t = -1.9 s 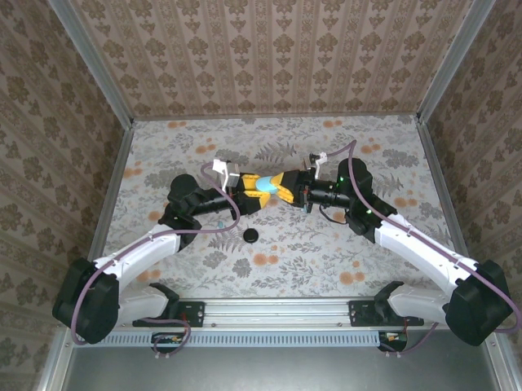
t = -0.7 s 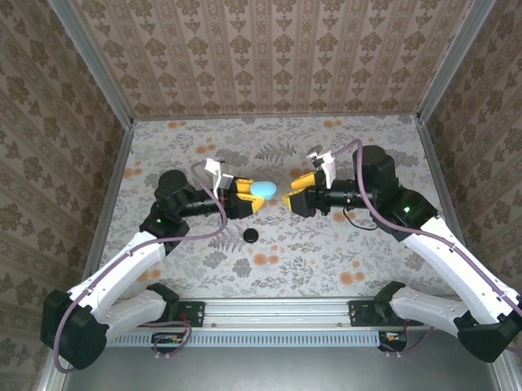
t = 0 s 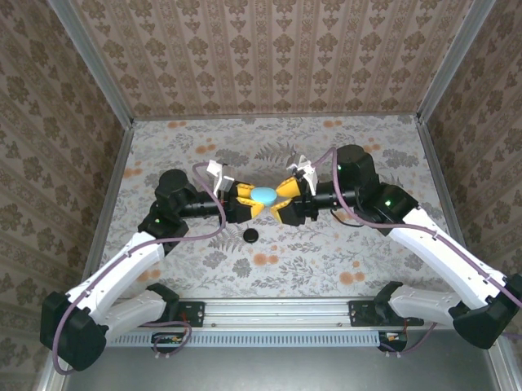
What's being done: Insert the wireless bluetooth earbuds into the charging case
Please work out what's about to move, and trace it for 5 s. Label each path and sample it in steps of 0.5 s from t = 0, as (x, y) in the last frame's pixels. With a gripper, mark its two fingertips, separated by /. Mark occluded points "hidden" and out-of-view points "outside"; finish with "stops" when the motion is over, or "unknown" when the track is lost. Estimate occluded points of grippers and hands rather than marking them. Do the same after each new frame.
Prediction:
light blue charging case: (263, 195) (263, 196) (265, 193) (268, 193) (266, 194) (261, 195) (256, 197) (246, 202) (232, 211) stops
robot's left gripper: (262, 196)/(263, 205) (263, 197)/(263, 206) (265, 196)/(265, 203) (268, 199)/(268, 207) (268, 198)/(268, 206) (268, 197)/(268, 205) (258, 200)/(259, 208) (240, 211)/(242, 220) (232, 216)/(234, 225) stops
robot's right gripper: (271, 210)/(276, 194) (267, 206)/(270, 195) (270, 200)/(272, 194) (271, 189)/(276, 181) (274, 182)/(282, 174) (281, 180)/(289, 171) (292, 174)/(306, 174) (261, 195)/(273, 198) (224, 214)/(231, 214) (220, 220)/(227, 220) (218, 222)/(226, 221)

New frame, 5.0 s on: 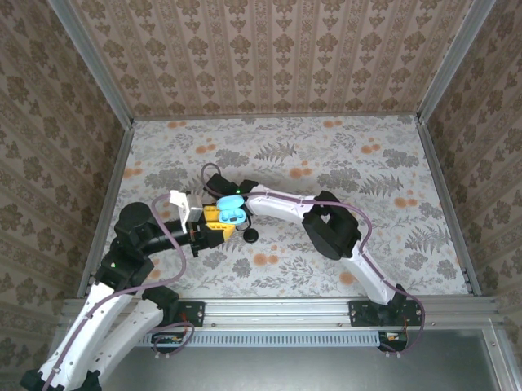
light blue charging case: (232, 210) (231, 210) (231, 210) (230, 211) (229, 210) (234, 206) (239, 202) (259, 203) (270, 201) stops
robot's left gripper: (230, 215)/(233, 224) (229, 214)/(233, 224) (229, 215)/(232, 224) (229, 215)/(232, 225) (228, 215)/(232, 224) (228, 214)/(232, 224) (237, 208)/(240, 216) (258, 207)/(260, 216) (267, 205)/(270, 214) stops
robot's right gripper: (218, 222)/(226, 221) (216, 223)/(225, 222) (214, 230)/(223, 227) (215, 229)/(224, 226) (217, 228)/(223, 226) (228, 225)/(231, 224) (267, 199)/(270, 199) (293, 191)/(296, 191) (310, 198)/(313, 198) (288, 204)/(290, 204) (274, 203)/(276, 203)

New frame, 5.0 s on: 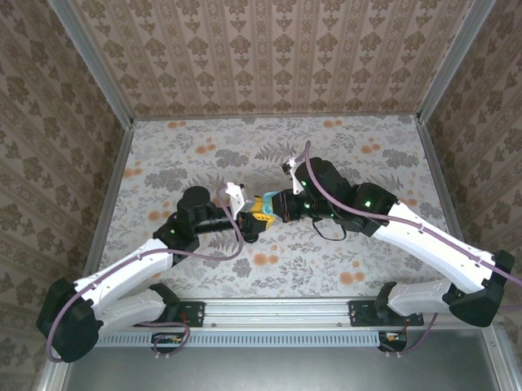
light blue charging case: (273, 204) (273, 202) (271, 202) (271, 201) (270, 200) (269, 200) (267, 202) (265, 203) (262, 203) stops
robot's left gripper: (271, 207)/(274, 216) (271, 205)/(274, 215) (268, 203)/(271, 212) (268, 204)/(271, 213) (267, 203)/(271, 212) (267, 203)/(271, 212) (266, 202)/(269, 211) (263, 207)/(267, 215) (259, 207)/(263, 215) stops
robot's right gripper: (273, 203)/(276, 203) (269, 205)/(272, 204) (266, 203)/(270, 202) (266, 204)/(274, 202) (265, 204)/(273, 202) (263, 203)/(273, 201) (287, 186)/(296, 185) (310, 188)/(320, 189) (303, 203)/(311, 205) (302, 211)/(309, 213) (300, 206)/(308, 207)

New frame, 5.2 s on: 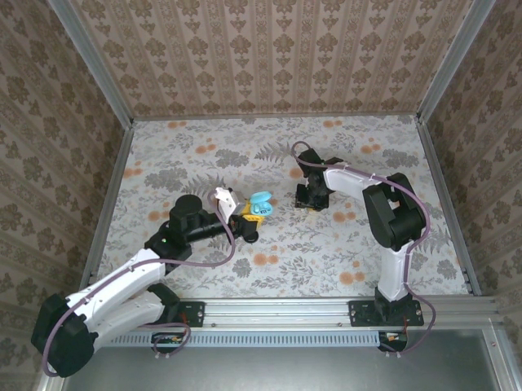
light blue charging case: (261, 204) (260, 203) (260, 203) (260, 203) (262, 204) (268, 201) (270, 201) stops
light blue earbud: (256, 209) (255, 208) (255, 208) (255, 208) (258, 209) (263, 206) stops
light blue earbud: (306, 209) (306, 208) hidden hidden hidden hidden hidden (280, 202) (279, 202) hidden hidden
robot's left gripper: (258, 208)/(262, 216) (257, 207)/(262, 215) (257, 207)/(261, 215) (257, 208)/(261, 216) (259, 209)/(263, 217) (265, 206)/(269, 214) stops
robot's right gripper: (301, 207)/(308, 208) (301, 205)/(308, 206) (300, 208)/(305, 208) (302, 195)/(306, 195) (302, 194)/(306, 194) (301, 186)/(304, 186) (287, 193)/(289, 192) (283, 196)/(285, 195) (281, 199)/(283, 198) (278, 201)/(280, 200) (275, 203)/(279, 200)

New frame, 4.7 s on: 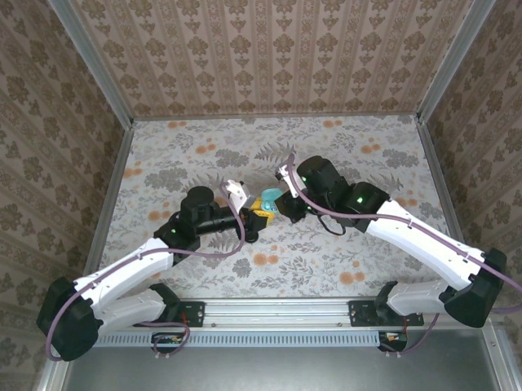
robot's left gripper: (269, 205)/(273, 213) (269, 206)/(273, 214) (269, 206)/(273, 214) (269, 204)/(273, 213) (269, 204)/(273, 212) (269, 203)/(273, 211) (272, 204)/(275, 213) (275, 206)/(277, 216) (275, 203)/(278, 212) (272, 196)/(275, 205) (269, 191)/(273, 200)
robot's right gripper: (277, 202)/(280, 200) (274, 203)/(279, 199) (273, 203)/(279, 199) (272, 205)/(279, 200) (274, 202)/(280, 197) (274, 200)/(281, 195) (285, 181)/(295, 178) (278, 183)/(287, 183) (276, 189)/(287, 191) (273, 189)/(280, 195) (271, 189)/(274, 192)

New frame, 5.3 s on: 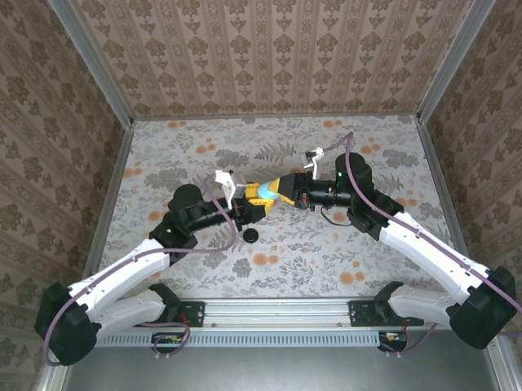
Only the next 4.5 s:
light blue charging case: (269, 191) (271, 188) (276, 185) (262, 189) (249, 198) stops
robot's left gripper: (268, 192)/(272, 201) (255, 189)/(269, 212) (226, 194)/(249, 212) (213, 200)/(237, 213) (209, 202)/(234, 213) (170, 192)/(200, 194) (157, 202)/(186, 201) (159, 189)/(187, 189) (158, 183)/(186, 184) (158, 184)/(186, 184)
robot's right gripper: (270, 188)/(273, 192) (273, 184)/(276, 187) (280, 181)/(285, 184) (257, 187)/(261, 190) (253, 191)/(265, 198) (302, 165)/(330, 167) (355, 195)/(385, 197) (357, 182)/(386, 184) (352, 178)/(381, 180) (351, 179)/(380, 180)

